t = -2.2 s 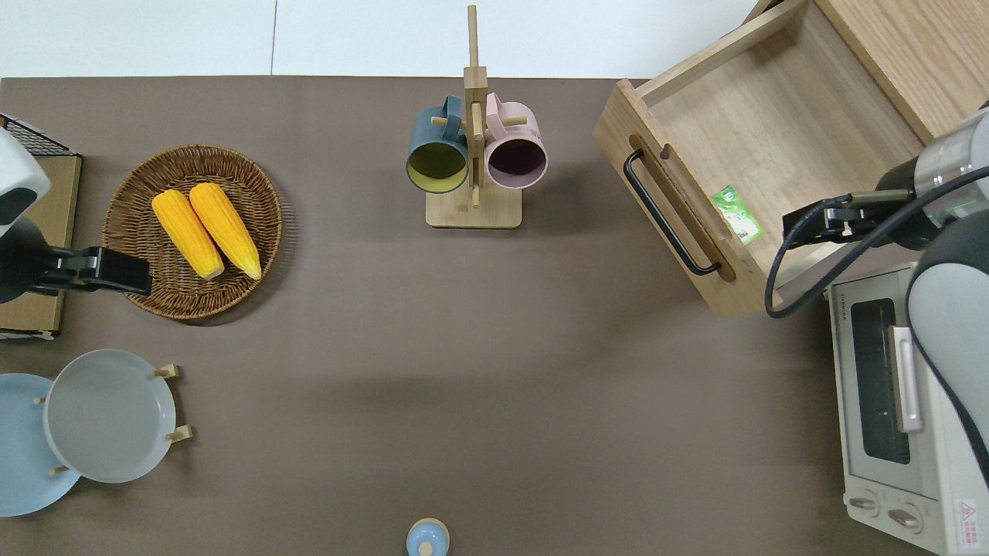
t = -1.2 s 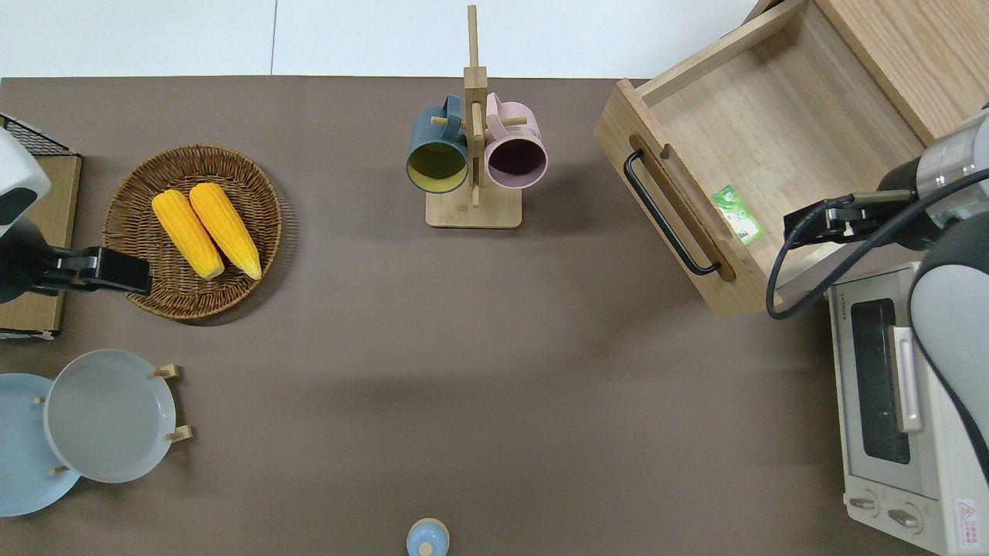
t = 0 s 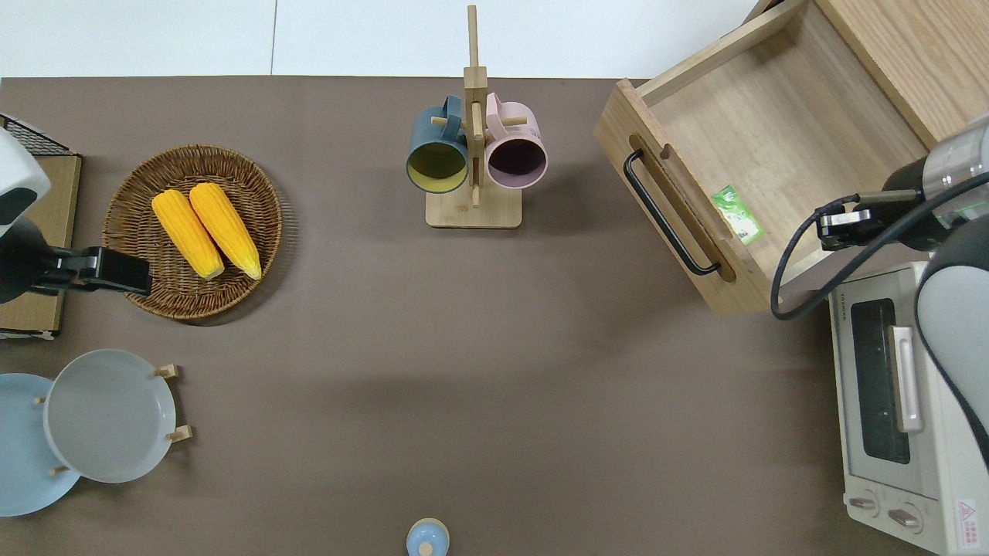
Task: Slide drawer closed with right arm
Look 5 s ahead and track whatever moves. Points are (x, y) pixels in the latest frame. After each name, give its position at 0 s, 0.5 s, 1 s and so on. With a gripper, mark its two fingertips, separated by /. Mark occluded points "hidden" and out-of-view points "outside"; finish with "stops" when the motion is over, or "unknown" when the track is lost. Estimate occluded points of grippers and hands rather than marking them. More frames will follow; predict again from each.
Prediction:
right gripper: (821, 222)/(824, 244) (851, 227)/(853, 248) (789, 239)/(790, 261) (720, 252)/(722, 274) (649, 287)/(646, 309) (616, 287)/(609, 306) (622, 252)/(618, 270) (626, 233)/(624, 248) (632, 226)/(630, 241) (644, 215)/(644, 230) (664, 200)/(664, 216)

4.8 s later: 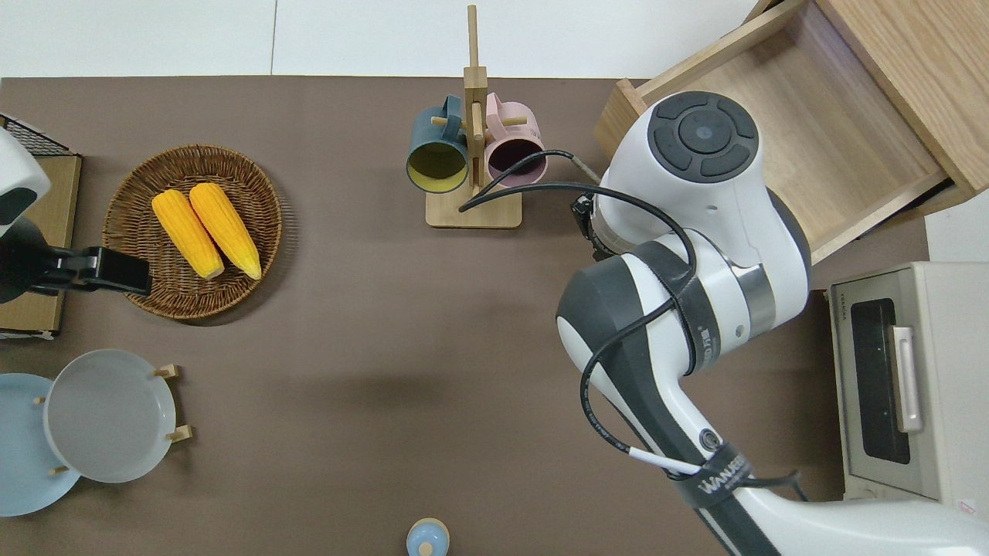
wooden drawer with black handle: (765, 151) (769, 148) (805, 128) (828, 114) (855, 98) (895, 74) (913, 64) (934, 52) (941, 48) stops
right gripper: (655, 205)/(655, 221) (679, 192)/(679, 207) (719, 168)/(719, 184) (743, 154)/(743, 170) (770, 139)/(770, 154) (811, 116)/(811, 131) (829, 106)/(829, 122) (849, 96)/(849, 111) (855, 93)/(855, 108) (852, 94)/(852, 109) (841, 101)/(841, 117)

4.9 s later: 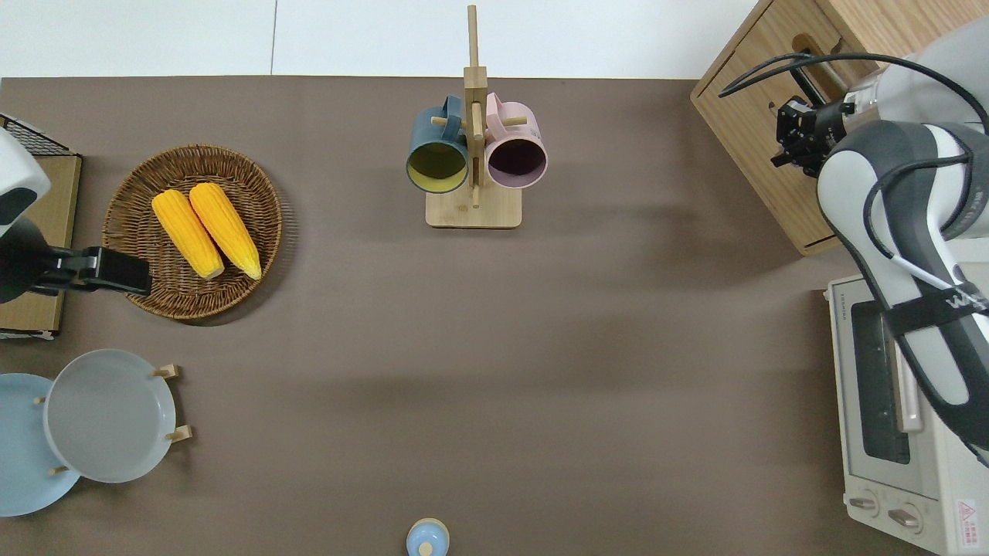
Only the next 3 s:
right gripper: (847, 97)/(847, 113) (805, 126)/(805, 141) (779, 161)/(780, 178) (801, 184)/(804, 202) (821, 204)/(824, 224) (833, 208)/(836, 228) (821, 212)/(824, 232)

